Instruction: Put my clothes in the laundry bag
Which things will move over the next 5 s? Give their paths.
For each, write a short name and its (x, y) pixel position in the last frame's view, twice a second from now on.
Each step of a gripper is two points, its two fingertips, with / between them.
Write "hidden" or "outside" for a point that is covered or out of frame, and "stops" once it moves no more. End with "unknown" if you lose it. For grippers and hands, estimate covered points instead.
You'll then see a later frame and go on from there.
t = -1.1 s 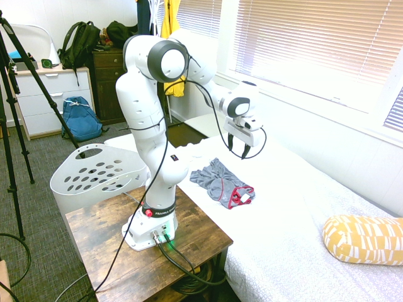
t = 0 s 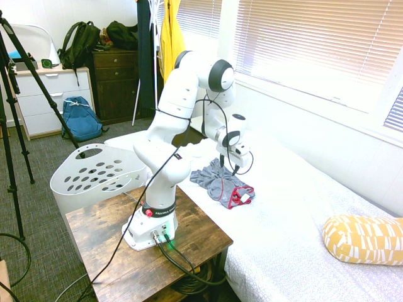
gray garment with red trim: (223, 184) (223, 184) (223, 184) (223, 184) (223, 184) (223, 183) (222, 180) (212, 159) (190, 141) (144, 140) (119, 151)
gripper: (233, 175)/(223, 167) (228, 196)/(218, 188) (229, 205)/(219, 197) (228, 203)/(219, 197) (226, 202)/(221, 199) (227, 200)/(226, 199) (233, 179)/(232, 179) (225, 140)/(225, 140) (192, 96)/(191, 96) (138, 100)/(138, 100) (95, 115)/(95, 115)

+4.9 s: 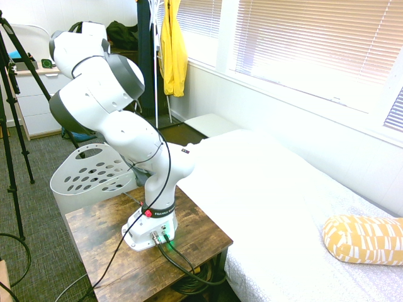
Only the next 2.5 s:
gray garment with red trim: (121, 148) (110, 164) (110, 169) hidden hidden hidden
gripper: (99, 112)/(99, 112) (85, 139)/(85, 139) (89, 158)/(89, 158) (93, 157)/(89, 157) (117, 148)/(106, 146) (164, 143)/(149, 140)

